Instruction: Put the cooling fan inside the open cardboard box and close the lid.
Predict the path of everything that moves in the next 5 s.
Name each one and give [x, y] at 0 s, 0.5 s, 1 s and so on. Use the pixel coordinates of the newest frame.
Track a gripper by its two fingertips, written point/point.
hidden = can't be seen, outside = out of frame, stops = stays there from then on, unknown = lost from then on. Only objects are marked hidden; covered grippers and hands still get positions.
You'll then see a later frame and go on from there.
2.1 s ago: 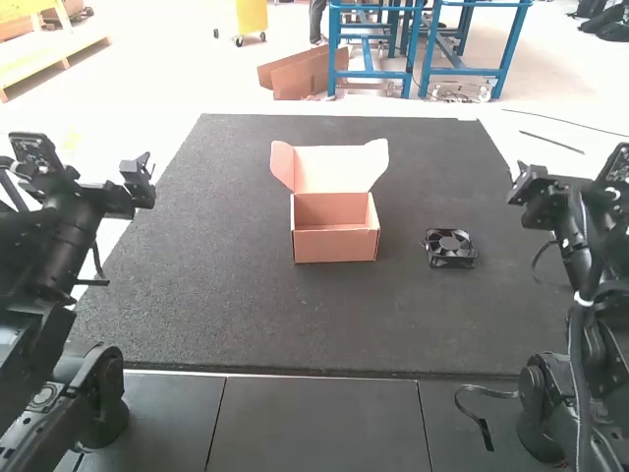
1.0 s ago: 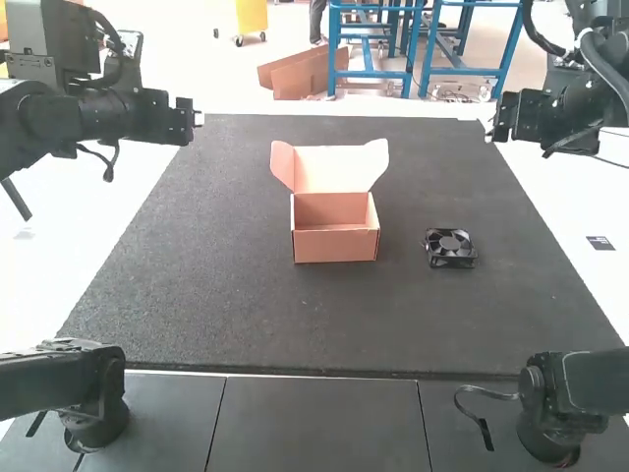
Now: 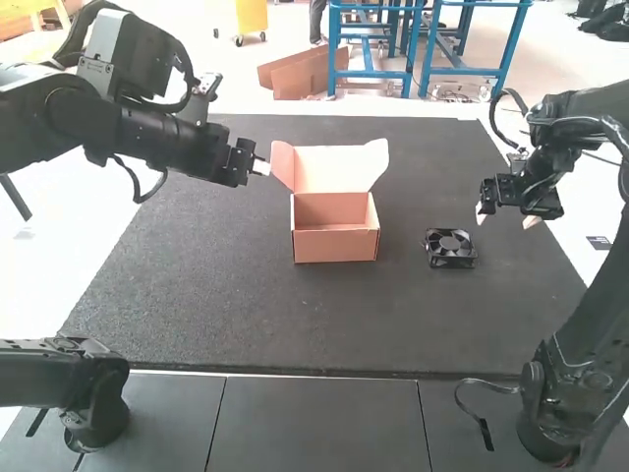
black cooling fan: [450, 248] [450, 248] [450, 248] [450, 248] [451, 247] [449, 233] [441, 163] [366, 169] [346, 186] [337, 195] [336, 198]
robot's left gripper: [221, 161]/[266, 168] [240, 167]/[284, 176] [241, 168]/[285, 177] [240, 171]/[284, 181] [240, 171]/[284, 180] [239, 170]/[283, 179] [223, 162]/[269, 168] [218, 166]/[263, 171] stops
robot's right gripper: [481, 221]/[524, 222] [472, 246]/[512, 248] [472, 237]/[511, 240] [469, 246]/[505, 249] [472, 247]/[476, 248] [469, 243]/[469, 243] [466, 167]/[466, 167] [393, 171]/[393, 171] [363, 192]/[363, 192] [367, 189]/[367, 189] [356, 193]/[356, 193]

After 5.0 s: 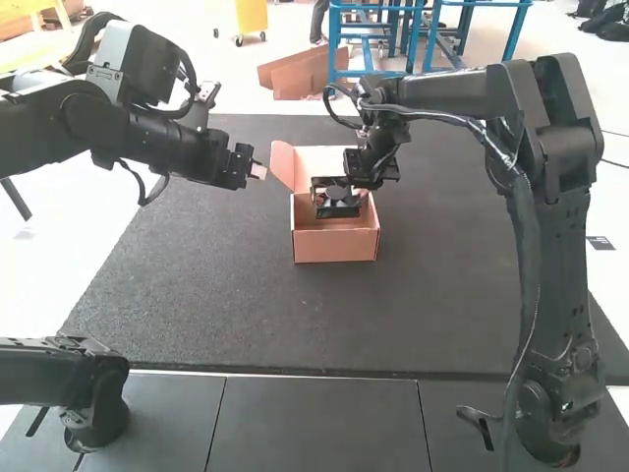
black cooling fan: [336, 198] [333, 210] [331, 220] [332, 226] [332, 231] stops
robot's left gripper: [216, 167]/[262, 172] [216, 167]/[262, 172] [215, 168]/[261, 173] [214, 160]/[260, 162] [209, 171]/[254, 164] [210, 180]/[254, 173] [219, 166]/[261, 160] [227, 158]/[268, 152] [240, 161]/[281, 155] stops
robot's right gripper: [356, 193]/[356, 193] [353, 208]/[353, 208] [344, 222]/[358, 222] [318, 158]/[353, 165] [374, 142]/[411, 140] [375, 140]/[411, 132] [377, 146]/[411, 142] [375, 138]/[403, 137] [377, 147]/[393, 147] [381, 147]/[386, 147] [381, 147]/[381, 147]

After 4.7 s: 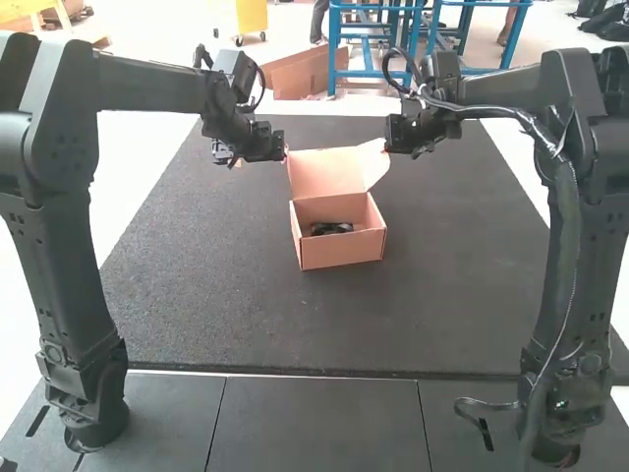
robot's left gripper: [241, 163]/[281, 158] [245, 158]/[286, 152] [248, 163]/[289, 157] [258, 169]/[300, 164] [258, 182]/[300, 179] [256, 188]/[299, 185] [264, 203]/[307, 202] [258, 209]/[301, 208] [257, 210]/[300, 208] [238, 174]/[284, 174] [214, 190]/[260, 193]
robot's right gripper: [383, 147]/[383, 147] [377, 146]/[377, 146] [374, 151]/[374, 151] [379, 161]/[379, 161] [370, 179]/[370, 179] [376, 196]/[376, 196] [371, 202]/[371, 202] [378, 221]/[378, 221] [379, 230]/[379, 230] [376, 216]/[376, 216] [373, 204]/[373, 204]

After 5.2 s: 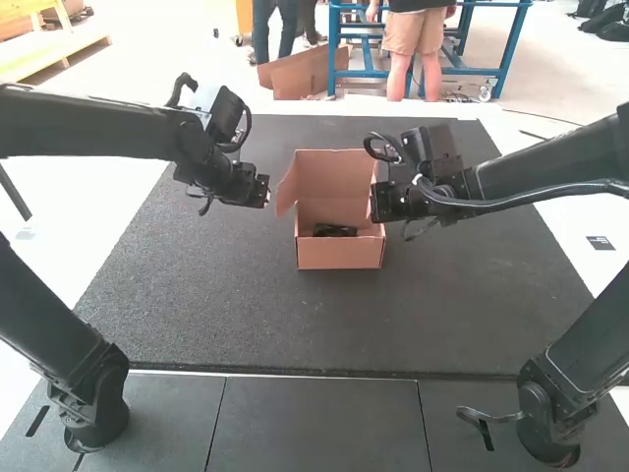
cardboard box with hinged lid: [336, 208] [336, 206] [336, 205] [337, 205] [339, 207] [340, 211] [340, 215] [341, 216] [341, 216] [341, 217] [341, 223]
robot's left gripper: [218, 195]/[263, 199] [227, 192]/[271, 196] [204, 176]/[249, 181] [237, 174]/[280, 177] [254, 171]/[296, 174] [254, 186]/[295, 190] [258, 200]/[300, 204] [236, 214]/[279, 221] [234, 158]/[277, 161] [281, 144]/[322, 148] [286, 168]/[327, 175]
robot's right gripper: [373, 202]/[373, 202] [377, 187]/[377, 187] [377, 187]/[377, 187] [376, 187]/[376, 187] [376, 192]/[376, 192] [380, 204]/[380, 204] [382, 218]/[382, 218] [369, 229]/[407, 225] [392, 182]/[434, 179] [405, 194]/[449, 189] [414, 184]/[459, 181]

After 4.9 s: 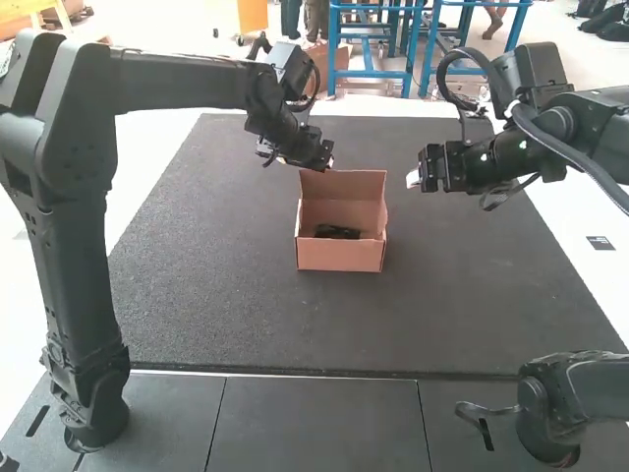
cardboard box with hinged lid: [341, 220] [340, 235] stops
robot's left gripper: [285, 160]/[326, 167] [300, 204]/[338, 215] [300, 211]/[338, 222] [289, 194]/[328, 204] [253, 99]/[298, 102] [213, 102]/[261, 104] [162, 140]/[212, 143] [109, 147]/[168, 151] [133, 179]/[188, 187] [126, 211]/[179, 213] [122, 215]/[176, 216]
robot's right gripper: [412, 183]/[457, 180] [419, 193]/[464, 191] [420, 195]/[465, 193] [424, 166]/[470, 167] [455, 110]/[504, 114] [451, 137]/[500, 136] [489, 161]/[543, 161] [505, 152]/[564, 153] [496, 195]/[552, 194] [469, 228]/[519, 227] [472, 228]/[523, 229]

